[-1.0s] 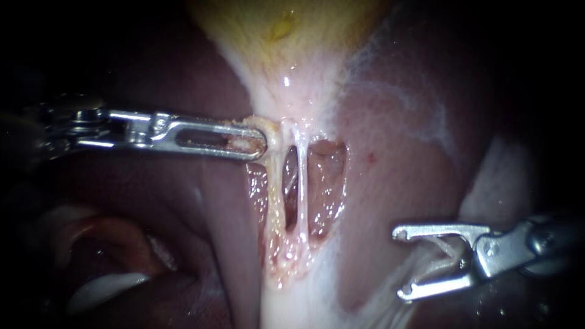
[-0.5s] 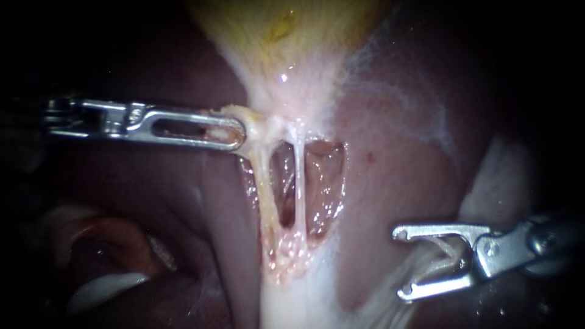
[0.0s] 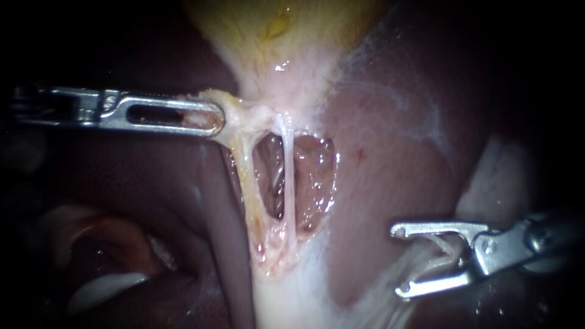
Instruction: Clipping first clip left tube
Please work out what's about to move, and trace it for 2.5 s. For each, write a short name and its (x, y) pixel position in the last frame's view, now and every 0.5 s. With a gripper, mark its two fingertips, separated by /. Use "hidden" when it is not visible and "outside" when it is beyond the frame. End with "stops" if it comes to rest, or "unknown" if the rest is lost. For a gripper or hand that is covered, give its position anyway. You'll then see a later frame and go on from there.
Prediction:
white surgical clip: (437, 259) (378, 226) (324, 208) (293, 220) (274, 227) (261, 231)
right gripper: (394, 230)/(399, 292) (341, 198)/(340, 257) (294, 182)/(288, 237) (266, 195)/(259, 247) (243, 205)/(240, 256) (226, 212)/(229, 260)

